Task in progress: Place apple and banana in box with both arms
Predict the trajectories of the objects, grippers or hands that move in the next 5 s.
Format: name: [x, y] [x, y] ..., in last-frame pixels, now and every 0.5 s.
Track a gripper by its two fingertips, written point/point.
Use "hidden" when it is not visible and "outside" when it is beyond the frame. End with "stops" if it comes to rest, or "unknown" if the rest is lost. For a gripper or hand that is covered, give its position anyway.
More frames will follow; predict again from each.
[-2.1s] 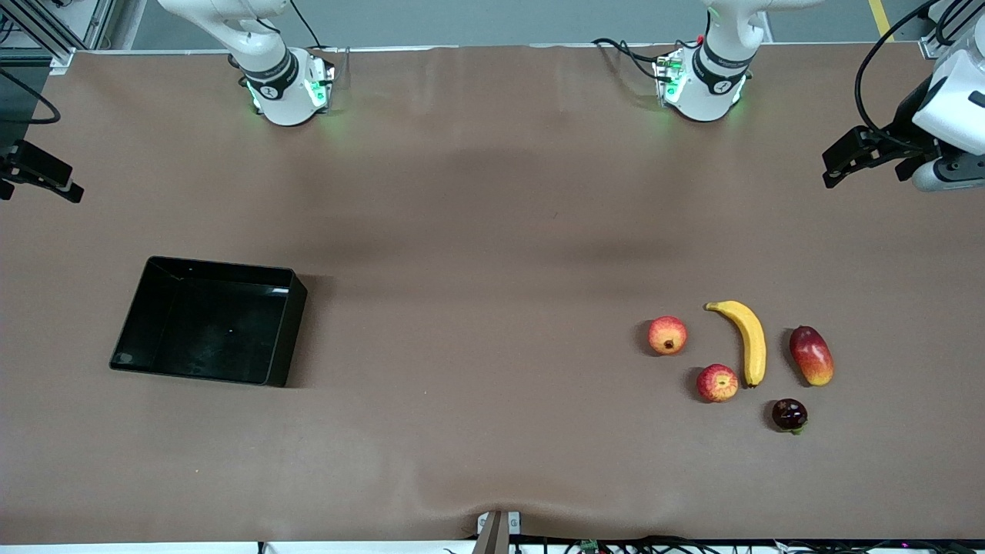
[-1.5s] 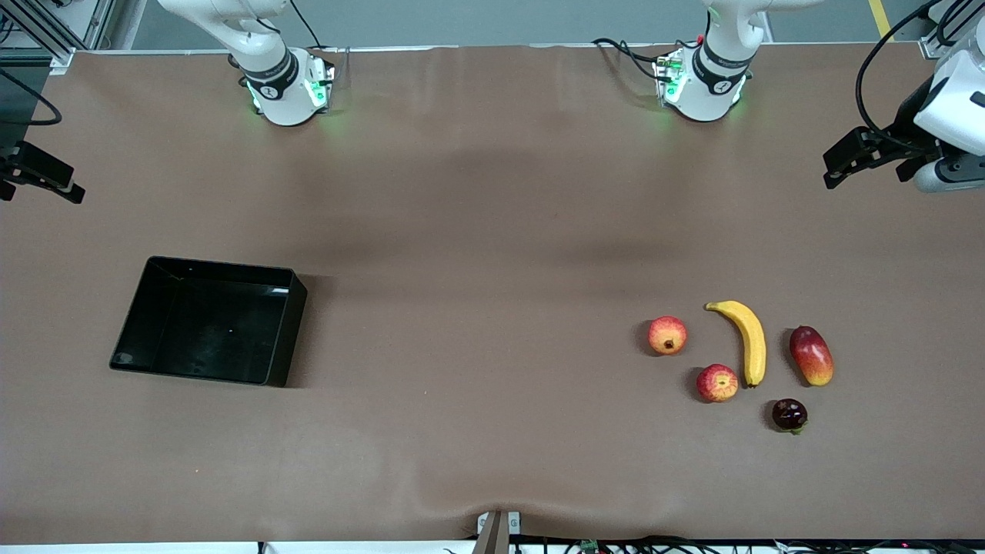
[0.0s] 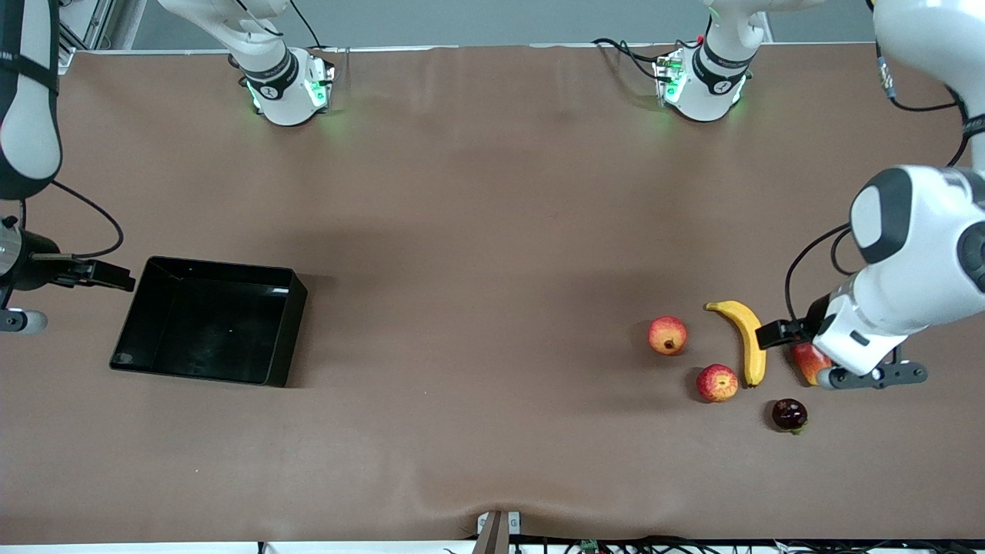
black box: [209, 322] [209, 322] [209, 322] [209, 322] [215, 320] [238, 315] [314, 306] [426, 281] [496, 269] [520, 269] [521, 271]
red apple: [717, 383] [717, 383] [717, 383] [717, 383] [717, 383] [717, 383] [719, 386] [732, 389] [742, 383] [719, 363] [676, 335]
robot's left gripper: [761, 345]/[813, 341] [743, 364]/[790, 360] [718, 379]/[762, 375] [696, 384]/[738, 381] [696, 385]/[738, 383] [695, 386]/[736, 384] [702, 389]/[733, 388] [717, 398]/[751, 397] [728, 386]/[765, 385] [706, 369]/[743, 366] [668, 343]/[704, 336]
robot's right gripper: [75, 282]/[129, 285] [85, 295]/[135, 301] [89, 332]/[133, 334] [127, 325]/[164, 326] [151, 321]/[157, 321] [159, 323]/[160, 323] [242, 324]/[244, 324] [362, 295]/[363, 295] [429, 283]/[430, 283] [448, 275]/[449, 275] [440, 275]/[464, 277]

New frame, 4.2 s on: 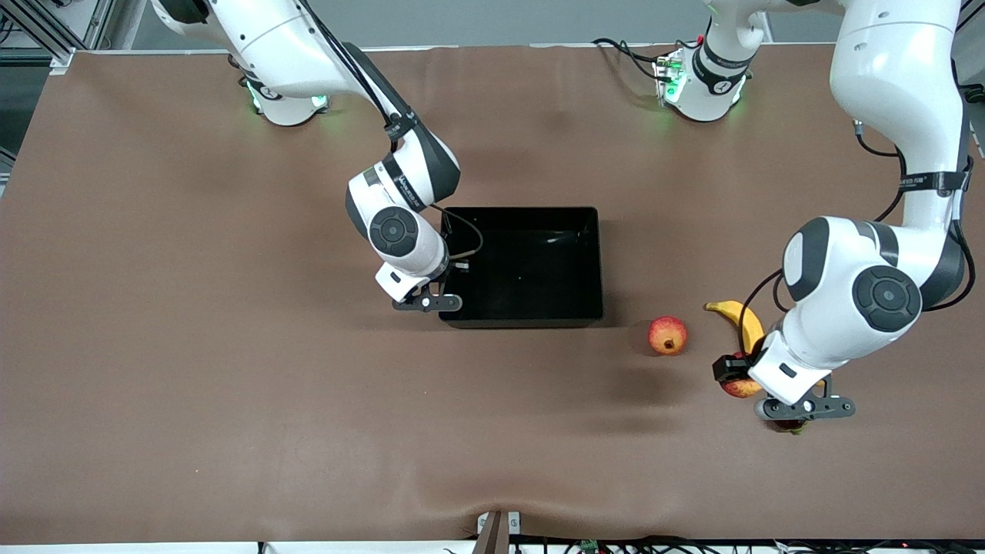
red apple: [742, 377] [698, 350] [655, 322] [612, 295] [583, 273] [568, 262] [561, 261] stops
robot's left gripper: [723, 380]/[760, 379] [686, 356]/[722, 351] [644, 327]/[679, 318] [592, 303]/[624, 292] [563, 279]/[592, 267] [549, 263]/[577, 251] [545, 265]/[572, 256] [544, 268]/[571, 259] [542, 270]/[569, 260] [536, 276]/[573, 263] [572, 294]/[613, 276]
robot's right gripper: [446, 274]/[447, 274] [447, 274]/[457, 275] [426, 282]/[464, 286] [314, 313]/[358, 315] [177, 292]/[224, 291] [100, 232]/[157, 230] [73, 204]/[130, 205] [41, 198]/[105, 202] stops

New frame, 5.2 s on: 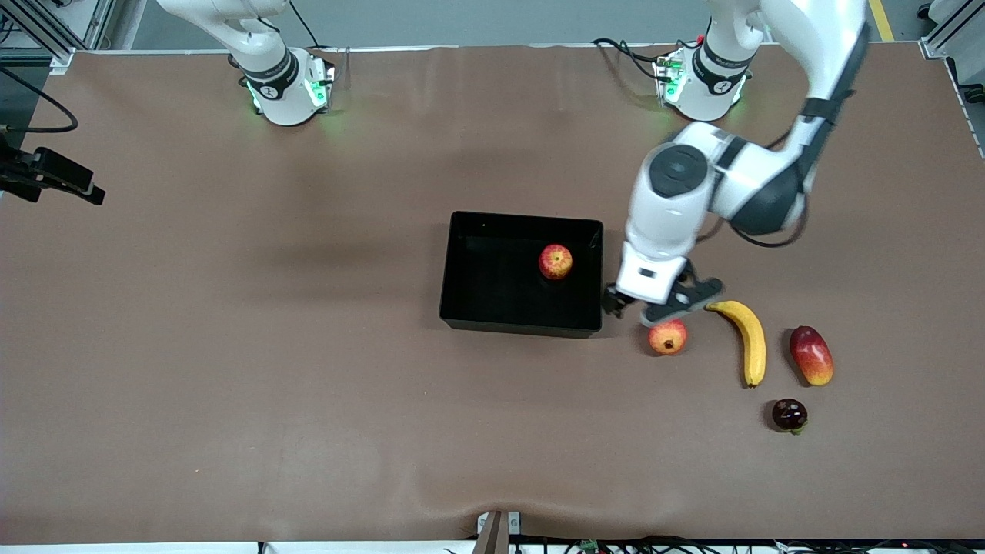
yellow banana: [746, 339] [746, 339] [746, 339] [747, 337] [747, 334] [748, 331] [706, 311] [642, 291] [562, 272] [519, 273] [506, 277]
robot's left gripper: [616, 313]/[659, 294] [719, 334]/[764, 319] [737, 344]/[778, 333] [737, 341]/[776, 335] [748, 339]/[763, 337] [747, 335]/[763, 335] [716, 312]/[734, 312] [628, 288]/[646, 287] [553, 269]/[570, 267] [516, 272]/[532, 270] [504, 277]/[520, 276]
robot's right gripper: [41, 196]/[100, 199] [34, 195]/[93, 198] [31, 195]/[91, 198] [30, 195]/[90, 198] [29, 195]/[89, 198] [29, 195]/[89, 198] [29, 195]/[89, 198] [25, 194]/[85, 198] stops

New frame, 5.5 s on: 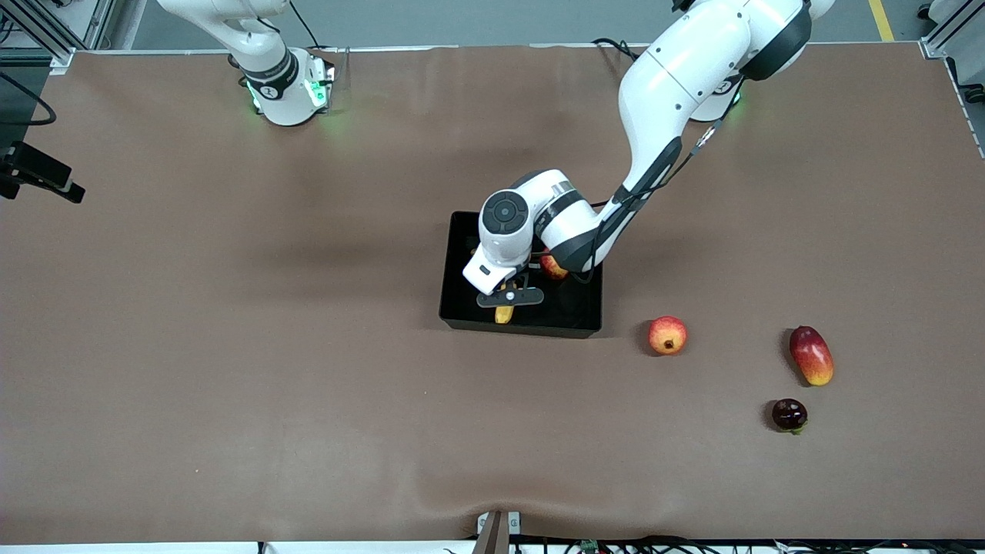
robot's left gripper: [499, 283]/[514, 281] [490, 288]/[525, 285] [519, 317]/[563, 308] [615, 331]/[665, 319] [724, 311]/[782, 301] [809, 247]/[878, 246] [816, 205]/[887, 206] [819, 189]/[885, 191] [823, 187]/[890, 187] [829, 187]/[897, 186] [838, 188]/[906, 186]

